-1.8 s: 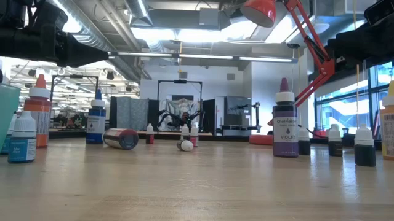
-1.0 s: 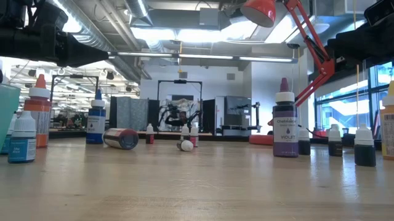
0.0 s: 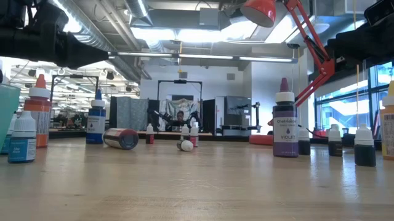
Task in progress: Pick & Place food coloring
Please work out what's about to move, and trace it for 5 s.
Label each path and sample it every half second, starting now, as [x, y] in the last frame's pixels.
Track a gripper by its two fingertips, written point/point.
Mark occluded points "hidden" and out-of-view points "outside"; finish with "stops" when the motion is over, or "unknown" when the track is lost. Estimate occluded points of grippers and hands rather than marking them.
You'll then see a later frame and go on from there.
robot's left gripper: [108, 58]/[108, 56] [108, 58]/[108, 54] [108, 57]/[108, 53] [108, 60]/[108, 51] [109, 60]/[107, 48] [108, 60]/[106, 49] [116, 39]/[116, 28] [102, 53]/[108, 48] [91, 71]/[97, 69] [90, 77]/[99, 76] [73, 72]/[84, 73]

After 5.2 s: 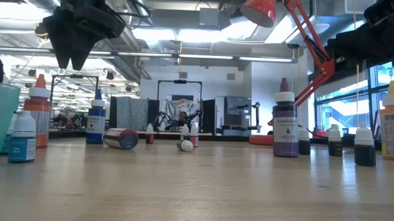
orange food coloring bottle: [38, 114] [38, 114] [38, 114] [38, 114] [38, 114] [38, 114] [38, 114] [38, 114] [37, 111] [25, 76] hidden
robot's left gripper: [63, 69]/[75, 71] [57, 65]/[69, 65] [44, 89]/[57, 82] [37, 98]/[48, 95] [39, 98]/[50, 95] [42, 98]/[50, 95] [42, 98]/[47, 95] [40, 97]/[44, 95] [37, 97]/[40, 95] [34, 62]/[37, 58] outside

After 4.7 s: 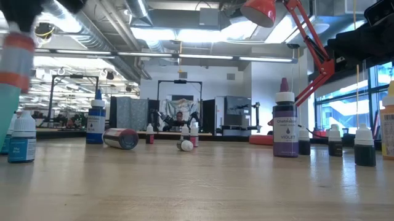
small sky blue dropper bottle: [23, 139] [27, 138] [32, 138] stops
robot's left gripper: [16, 36]/[20, 30] outside outside outside outside outside outside outside outside outside [8, 43]/[18, 42]

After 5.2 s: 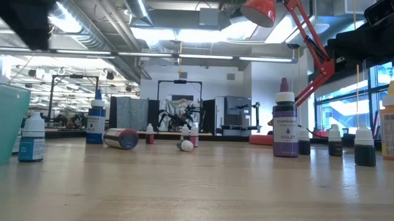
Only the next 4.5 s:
robot's left gripper: [40, 52]/[49, 53] [83, 71]/[93, 75] [98, 81]/[109, 85] [98, 84]/[114, 88] [96, 88]/[113, 92] [91, 100]/[107, 106] [91, 101]/[106, 107] [92, 102]/[106, 107] [94, 103]/[104, 107] [95, 103]/[102, 106]

